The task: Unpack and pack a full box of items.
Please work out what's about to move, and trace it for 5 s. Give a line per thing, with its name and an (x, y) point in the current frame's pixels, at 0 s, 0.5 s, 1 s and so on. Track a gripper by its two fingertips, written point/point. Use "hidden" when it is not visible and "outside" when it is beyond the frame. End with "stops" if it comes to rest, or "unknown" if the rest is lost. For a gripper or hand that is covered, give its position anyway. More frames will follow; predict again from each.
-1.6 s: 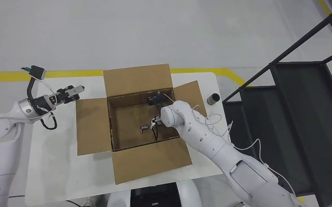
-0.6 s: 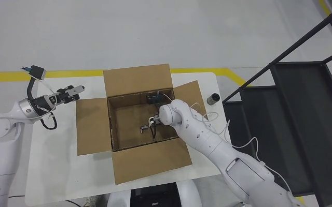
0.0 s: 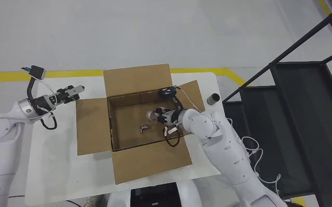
white ring: (151, 115) (153, 116) (155, 117) (182, 115) (210, 112) (225, 118) (221, 125) (217, 129) stops
robot's right gripper: (154, 115)/(154, 115) (157, 116)/(158, 116) (157, 116)/(158, 116) (169, 115)/(169, 115) (219, 105)/(219, 105) (228, 119)/(228, 119) (221, 129)/(221, 129) (219, 129)/(219, 129) (218, 130)/(220, 130) (212, 123)/(236, 129) (222, 101)/(241, 106)

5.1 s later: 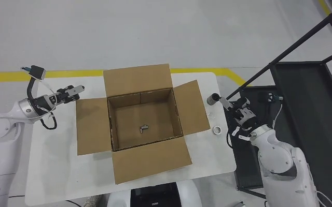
robot's right gripper: (219, 99)/(239, 101) (160, 123)/(183, 106) (143, 123)/(168, 110) (139, 123)/(164, 111) (139, 123)/(164, 111) (133, 133)/(153, 113) (135, 135)/(153, 117) (141, 128)/(145, 123) (139, 117)/(144, 113) (158, 114)/(159, 114) (140, 114)/(149, 109)

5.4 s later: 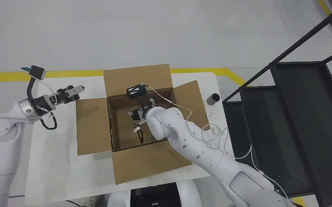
robot's right gripper: (126, 115)/(153, 103) (126, 113)/(153, 106) (131, 110)/(157, 104) (132, 110)/(158, 105) (135, 110)/(148, 107) (129, 115)/(155, 101) (130, 118)/(154, 103) (129, 117)/(155, 106) (129, 112)/(155, 104) (134, 109)/(148, 105) (143, 106)/(143, 106)

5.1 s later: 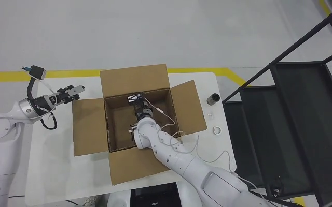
metal elbow fitting: hidden hidden hidden (155, 120) (158, 120) (177, 122) (213, 129) (223, 141) (216, 147) (215, 144) (216, 143)
robot's right gripper: (142, 105)/(142, 105) (134, 108)/(134, 107) (145, 115)/(145, 115) (154, 124)/(154, 124) (154, 124)/(154, 124) (182, 120)/(183, 119) (225, 124)/(225, 124) (227, 145)/(227, 145) (210, 151)/(210, 151) (213, 146)/(213, 146) (212, 144)/(215, 144)

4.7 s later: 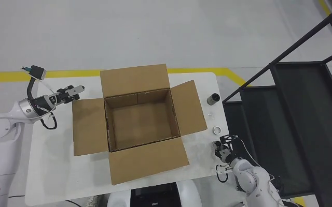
metal elbow fitting: (216, 143) (217, 142) (217, 142) (217, 142) (217, 142) (216, 141) (214, 139) (213, 137) (212, 136) (211, 132) (209, 126)
robot's right gripper: (213, 144)/(214, 144) (209, 145)/(222, 142) (220, 144)/(239, 138) (214, 143)/(236, 140) (208, 145)/(230, 142) (212, 142)/(216, 141) (213, 139)/(214, 139) (209, 138)/(210, 137) (209, 138)/(210, 137) (209, 138)/(210, 137) (219, 122)/(221, 121)

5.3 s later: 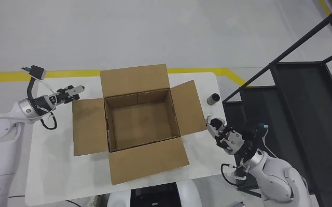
metal elbow fitting: (209, 121) (168, 119) hidden hidden hidden (150, 140) stops
robot's right gripper: (207, 124)/(208, 123) (162, 124)/(163, 122) (154, 118)/(155, 117) (153, 122)/(155, 121) (146, 126)/(159, 112) (149, 122)/(172, 96) (211, 118)/(235, 109) (213, 129)/(237, 127) (213, 129)/(231, 130) (217, 129)/(225, 130) (216, 130)/(221, 130)

